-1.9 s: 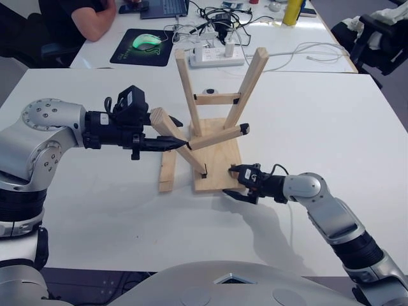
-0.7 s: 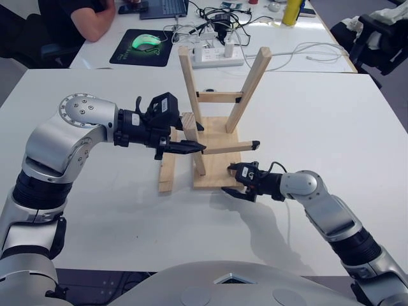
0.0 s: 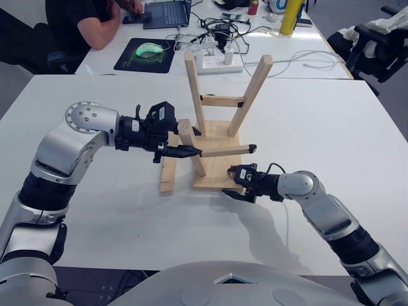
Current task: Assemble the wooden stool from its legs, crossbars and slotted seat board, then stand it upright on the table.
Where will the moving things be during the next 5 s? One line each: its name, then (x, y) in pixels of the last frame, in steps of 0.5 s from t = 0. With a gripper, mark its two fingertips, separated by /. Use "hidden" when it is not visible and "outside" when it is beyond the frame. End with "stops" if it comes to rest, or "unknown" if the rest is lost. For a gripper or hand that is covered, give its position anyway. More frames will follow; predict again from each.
wooden stool leg: (194, 149) (192, 149) (190, 150) (190, 150) (191, 150) (187, 150) (186, 149) (186, 149) (183, 146) stops
wooden stool leg: (169, 159) (169, 158) (168, 158) (168, 157) (169, 157) (163, 155) (161, 155) (160, 154) (147, 127) (114, 66) (125, 20)
wooden stool leg: (196, 96) (196, 96) (194, 95) (194, 94) (194, 94) (193, 94) (192, 94) (192, 94) (192, 90) stops
black-tipped wooden crossbar: (228, 151) (226, 151) (225, 151) (225, 152) (226, 152) (223, 152) (221, 152) (221, 152) (219, 149) stops
left gripper: (202, 152)/(201, 135) (200, 153)/(196, 135) (192, 158)/(184, 135) (181, 159)/(168, 137) (176, 161)/(152, 150) (169, 170)/(142, 153) (168, 174)/(142, 159) (165, 171)/(146, 162) (150, 142)/(134, 138) (120, 84)/(101, 81) (135, 31)/(115, 24)
right gripper: (222, 191)/(228, 170) (222, 191)/(227, 170) (222, 190)/(226, 170) (221, 190)/(226, 169) (221, 190)/(227, 170) (218, 190)/(224, 169) (217, 190)/(223, 169) (217, 190)/(223, 169) (214, 184)/(220, 162) (243, 172)/(253, 152) (284, 102)/(297, 88)

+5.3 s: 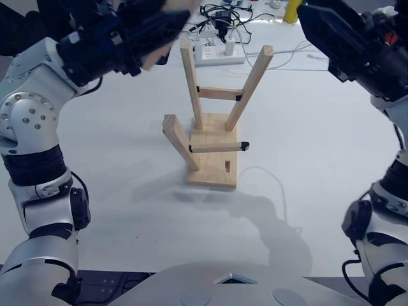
wooden stool leg: (178, 16) (233, 17) (238, 17) (248, 29) (255, 33) (270, 40) (286, 48) (295, 71) (292, 115) (273, 134) (262, 136)
left gripper: (190, 13)/(172, 0) (219, 40)/(208, 22) (221, 43)/(209, 26) (223, 59)/(212, 42) (222, 69)/(213, 52) (211, 95)/(203, 73) (196, 125)/(191, 99) (186, 143)/(181, 113) (182, 140)/(173, 110) (178, 139)/(168, 108) (179, 138)/(175, 112)
right gripper: (298, 8)/(312, 0) (279, 1)/(303, 0) (283, 0)/(321, 0) (289, 0)/(315, 0) (289, 0)/(303, 0) (294, 9)/(306, 9) (301, 20)/(313, 20) (302, 48)/(311, 46) (292, 103)/(296, 94) (271, 128)/(274, 116) (255, 137)/(258, 120)

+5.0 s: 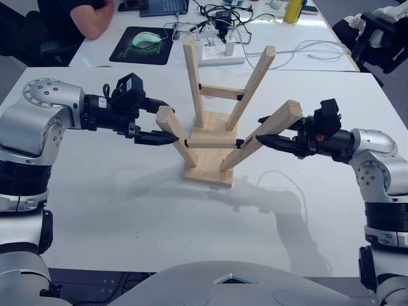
slotted wooden seat board: (211, 148) (211, 147) (210, 147) (206, 148) (202, 146) (200, 144) (197, 140) stops
wooden stool leg: (177, 138) (176, 137) (175, 136) (170, 137) (167, 136) (165, 134) (166, 129) (170, 123) (165, 123) (161, 127) (163, 131)
wooden stool leg: (262, 136) (259, 137) (257, 137) (251, 138) (245, 137) (240, 135) (241, 131) (245, 127) (240, 127) (235, 127) (237, 124)
wooden stool leg: (194, 84) (195, 83) (194, 82) (190, 83) (186, 83) (182, 81) (181, 76) (184, 71) (181, 72) (174, 75) (170, 78)
wooden stool leg: (251, 88) (251, 89) (250, 89) (245, 90) (240, 88) (236, 86) (235, 84) (236, 81) (234, 80) (228, 80) (224, 79)
black-tipped wooden crossbar: (214, 143) (212, 143) (210, 143) (207, 143) (204, 142) (200, 140) (201, 136) (205, 132) (201, 131) (196, 133) (198, 133)
black-tipped wooden crossbar: (222, 92) (222, 92) (221, 92) (217, 93) (212, 92) (208, 89) (207, 85) (209, 81) (207, 82) (200, 84) (196, 84)
left gripper: (179, 138)/(175, 112) (181, 139)/(176, 112) (181, 140)/(175, 113) (181, 142)/(174, 115) (183, 141)/(174, 115) (182, 138)/(172, 113) (187, 131)/(175, 107) (196, 123)/(181, 100) (190, 123)/(174, 101) (183, 128)/(168, 106) (184, 134)/(169, 113)
right gripper: (255, 137)/(258, 120) (253, 140)/(255, 123) (250, 142)/(251, 124) (243, 144)/(245, 127) (236, 143)/(238, 126) (231, 141)/(234, 124) (231, 139)/(234, 122) (234, 136)/(237, 119) (230, 135)/(233, 118) (224, 133)/(228, 114) (236, 136)/(242, 114)

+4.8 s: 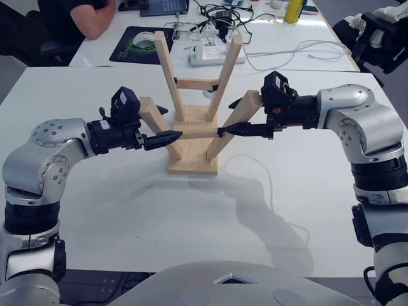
slotted wooden seat board: (194, 138) (196, 138) (197, 139) (197, 139) (198, 139) (200, 137) (201, 136) (202, 138) (204, 139) stops
wooden stool leg: (161, 130) (165, 131) (166, 132) (167, 132) (168, 133) (169, 130) (168, 129) (169, 131) (170, 131) (170, 131) (172, 134)
wooden stool leg: (235, 125) (239, 124) (240, 123) (241, 123) (242, 122) (243, 124) (242, 126) (244, 126) (245, 128) (245, 128) (247, 131)
wooden stool leg: (170, 78) (170, 79) (169, 79) (168, 80) (168, 80) (175, 77) (178, 75) (179, 77) (182, 77) stops
wooden stool leg: (224, 79) (224, 78) (223, 78) (222, 77) (222, 77) (229, 77) (231, 77) (233, 78) (236, 78) stops
black-tipped wooden crossbar: (196, 133) (201, 133) (202, 133) (203, 133) (204, 133) (205, 133) (203, 134) (205, 135) (206, 135) (205, 136) (208, 139)
black-tipped wooden crossbar: (196, 84) (196, 84) (196, 84) (195, 84) (194, 84) (201, 83) (204, 82) (205, 84) (208, 84) stops
left gripper: (183, 133)/(168, 111) (185, 137)/(171, 116) (186, 138)/(172, 117) (187, 139)/(173, 118) (188, 138)/(173, 118) (187, 138)/(173, 118) (187, 138)/(173, 118) (186, 142)/(172, 123) (186, 143)/(173, 124) (187, 144)/(173, 125) (188, 147)/(174, 128)
right gripper: (222, 129)/(229, 107) (256, 145)/(262, 124) (261, 81)/(266, 69) (266, 17)/(270, 15) (296, 0)/(300, 0) (287, 0)/(291, 0) (247, 42)/(250, 40) outside outside (306, 0)/(310, 0) outside

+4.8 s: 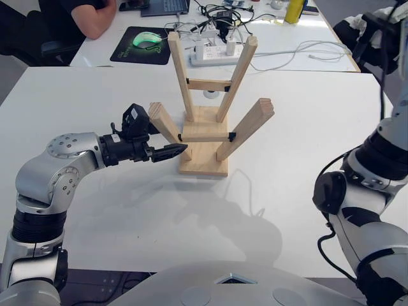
slotted wooden seat board: (205, 140) (207, 143) (209, 145) (210, 147) (210, 146) (212, 146) (213, 147) (214, 149) (217, 149) (220, 147) (218, 141)
wooden stool leg: (171, 133) (173, 137) (174, 137) (174, 137) (175, 137) (176, 138) (177, 138) (179, 140) (187, 145) (193, 145) (189, 133)
wooden stool leg: (246, 129) (249, 135) (250, 138) (250, 140) (251, 139) (253, 140) (254, 142) (256, 143) (264, 142) (269, 139) (262, 133)
wooden stool leg: (182, 78) (184, 81) (189, 81) (191, 82) (190, 82) (193, 82) (196, 82) (197, 83) (195, 86) (196, 85) (200, 78)
wooden stool leg: (237, 80) (240, 83) (245, 85) (247, 87) (246, 86) (249, 87) (252, 88) (253, 88) (251, 87) (252, 85) (255, 82)
black-tipped wooden crossbar: (207, 137) (209, 142) (210, 144) (210, 144) (211, 144) (212, 145) (213, 146) (216, 148) (224, 149) (229, 148) (223, 138)
black-tipped wooden crossbar: (208, 85) (211, 88) (216, 90) (218, 91) (218, 90) (221, 91) (223, 92) (224, 93) (222, 93) (223, 92) (226, 86)
left gripper: (188, 146)/(174, 127) (188, 149)/(175, 130) (189, 150)/(176, 131) (189, 151)/(177, 132) (190, 152)/(177, 132) (191, 153)/(178, 133) (192, 154)/(179, 134) (195, 155)/(182, 136) (204, 160)/(191, 141) (210, 156)/(196, 138) (198, 140)/(182, 123)
right gripper: outside (273, 0)/(277, 0) outside (227, 52)/(230, 49) (274, 21)/(278, 20) outside outside (306, 22)/(309, 22) (272, 131)/(274, 129) (238, 194)/(239, 192) (216, 186)/(218, 183)

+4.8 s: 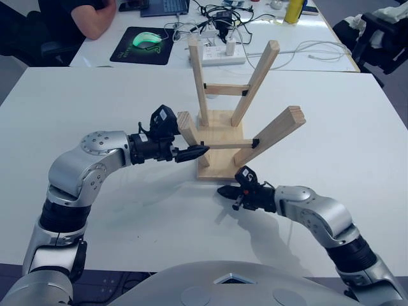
slotted wooden seat board: (221, 144) (215, 135) (212, 128) (213, 124) (213, 124) (213, 124) (213, 124) (212, 124) stops
wooden stool leg: (194, 141) (181, 121) (178, 111) (184, 113) (184, 113) (184, 113) (184, 113) (182, 112) (180, 111) stops
wooden stool leg: (270, 136) (251, 128) (244, 118) (252, 110) (252, 109) (252, 109) (251, 109) (249, 110) (247, 110) stops
wooden stool leg: (199, 82) (202, 72) (200, 66) (192, 66) (191, 66) stops
wooden stool leg: (255, 84) (255, 80) (251, 73) (243, 66) (242, 65) stops
black-tipped wooden crossbar: (229, 144) (214, 130) (209, 119) (216, 117) (216, 117) (216, 117) (216, 117) (214, 116) (212, 116) stops
black-tipped wooden crossbar: (226, 89) (228, 81) (225, 74) (217, 71) (215, 71) stops
left gripper: (210, 147)/(195, 129) (181, 128)/(163, 112) (164, 118)/(143, 104) (154, 111)/(130, 103) (135, 91)/(113, 90) (125, 76)/(118, 76) (129, 78)/(124, 79) (145, 87)/(141, 86) (162, 95)/(158, 94) (105, 69)/(100, 69) (140, 71)/(136, 71)
right gripper: (217, 191)/(219, 189) (215, 177)/(217, 175) (219, 164)/(221, 163) (231, 152)/(233, 150) (260, 124)/(262, 122) (304, 86)/(308, 85) (313, 71)/(317, 71) (297, 84)/(301, 83) (281, 96)/(285, 96) (320, 88)/(324, 88) (286, 86)/(290, 86)

